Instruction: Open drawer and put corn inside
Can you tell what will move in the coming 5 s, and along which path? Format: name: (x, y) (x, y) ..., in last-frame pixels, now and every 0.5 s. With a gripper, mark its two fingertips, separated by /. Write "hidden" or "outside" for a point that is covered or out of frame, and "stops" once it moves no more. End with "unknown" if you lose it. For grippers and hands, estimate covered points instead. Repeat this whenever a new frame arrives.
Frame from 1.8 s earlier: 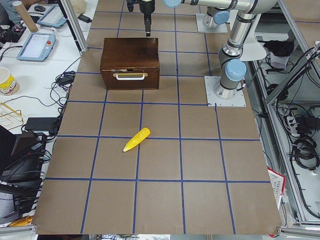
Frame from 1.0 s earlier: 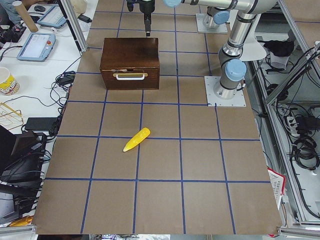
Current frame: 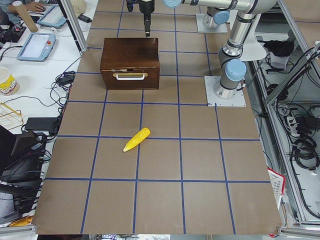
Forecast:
robot's left gripper: (148, 37)/(148, 26) (148, 37)/(148, 26) (145, 43)/(145, 32) (141, 57)/(142, 44) (139, 74)/(140, 60) (135, 85)/(136, 71) (132, 89)/(133, 74) (132, 91)/(132, 76) stops

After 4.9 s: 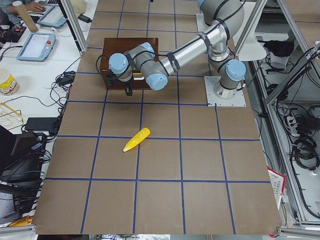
wooden drawer with white handle: (130, 73) (130, 73) (130, 73) (130, 73) (130, 73) (130, 73) (130, 74) (130, 75) (130, 76) (130, 77) (130, 80)
robot's left gripper: (131, 92)/(131, 78) (131, 90)/(131, 76) (132, 89)/(132, 75) (132, 90)/(131, 76) (132, 91)/(132, 77) (132, 92)/(132, 78) (132, 92)/(132, 79) (131, 94)/(131, 81) (131, 98)/(131, 84) (131, 100)/(131, 87) (131, 103)/(131, 90)

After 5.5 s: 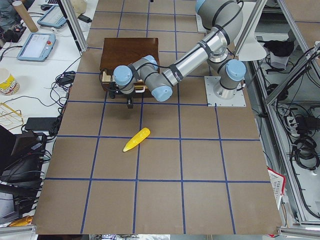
robot's left gripper: (132, 106)/(131, 92) (132, 108)/(131, 94) (133, 110)/(132, 96) (133, 112)/(132, 98) (133, 112)/(132, 98) (134, 115)/(133, 101) (135, 128)/(136, 114) (138, 138)/(140, 124) (138, 145)/(140, 131) (137, 145)/(139, 131) (137, 144)/(138, 134)

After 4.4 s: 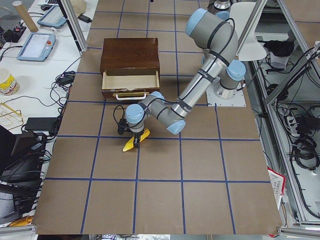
yellow corn cob: (137, 140) (135, 140) (133, 140) (131, 138) (129, 128) (128, 118) (125, 90) (123, 74) (124, 76) (125, 81) (126, 85)
robot's left gripper: (138, 145)/(140, 131) (137, 145)/(139, 133) (137, 142)/(137, 137) (136, 142)/(137, 138) (136, 137)/(136, 133) (134, 121)/(135, 117) (131, 94)/(132, 90) (128, 76)/(130, 73) (131, 78)/(132, 75) (131, 83)/(133, 80) (129, 85)/(134, 74)

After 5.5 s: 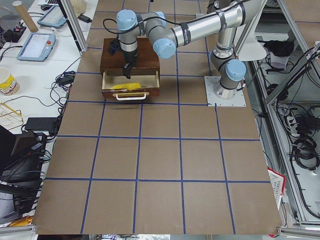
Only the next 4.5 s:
robot's left gripper: (129, 78)/(135, 66) (133, 59)/(137, 48) (139, 43)/(141, 32) (147, 35)/(149, 25) (150, 31)/(151, 22) (149, 35)/(149, 25) stops

